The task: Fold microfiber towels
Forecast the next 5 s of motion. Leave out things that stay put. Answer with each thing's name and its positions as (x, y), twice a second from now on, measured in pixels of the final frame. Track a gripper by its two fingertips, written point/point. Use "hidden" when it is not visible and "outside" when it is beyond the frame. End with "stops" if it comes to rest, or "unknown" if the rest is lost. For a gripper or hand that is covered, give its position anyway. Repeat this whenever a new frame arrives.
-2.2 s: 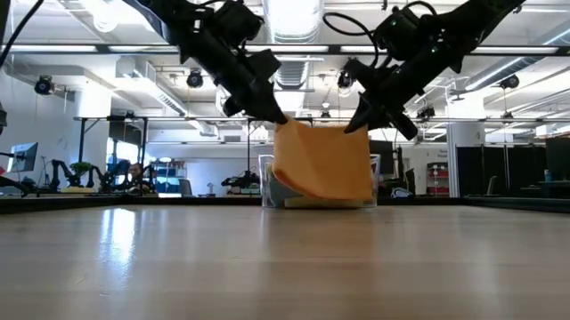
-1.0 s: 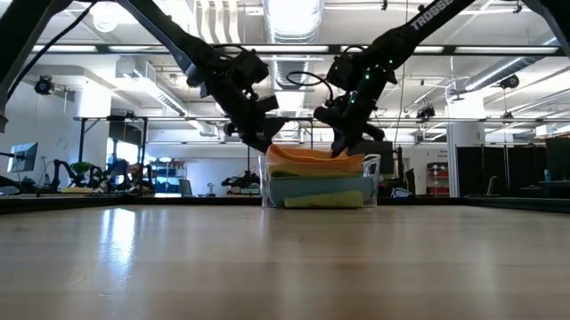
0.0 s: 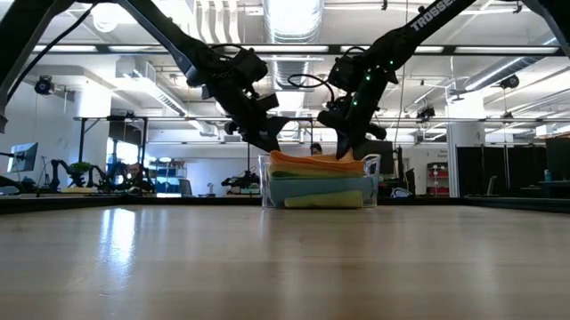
robot's left gripper: (272, 151)/(277, 152) (266, 120)/(273, 121) (260, 95)/(266, 94) (259, 96)/(265, 95) (254, 89)/(259, 87) (236, 68)/(238, 64) (193, 55)/(192, 55) (164, 50)/(164, 49) (144, 81)/(144, 81) (138, 87)/(138, 87) (138, 95)/(138, 95)
robot's right gripper: (339, 159)/(339, 159) (338, 158)/(338, 158) (333, 151)/(334, 151) (334, 152)/(341, 153) (348, 133)/(357, 135) (329, 92)/(338, 97) (312, 69)/(321, 78) (301, 44)/(310, 56) (307, 33)/(315, 46) (375, 4)/(381, 14) (407, 45)/(412, 59)

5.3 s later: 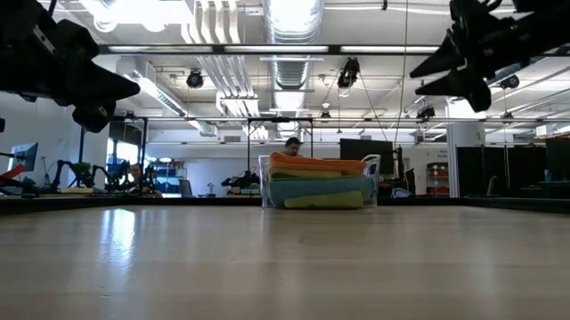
robot's right gripper: (409, 76)/(414, 90) (426, 90)/(430, 105) (434, 103)/(437, 118) stops

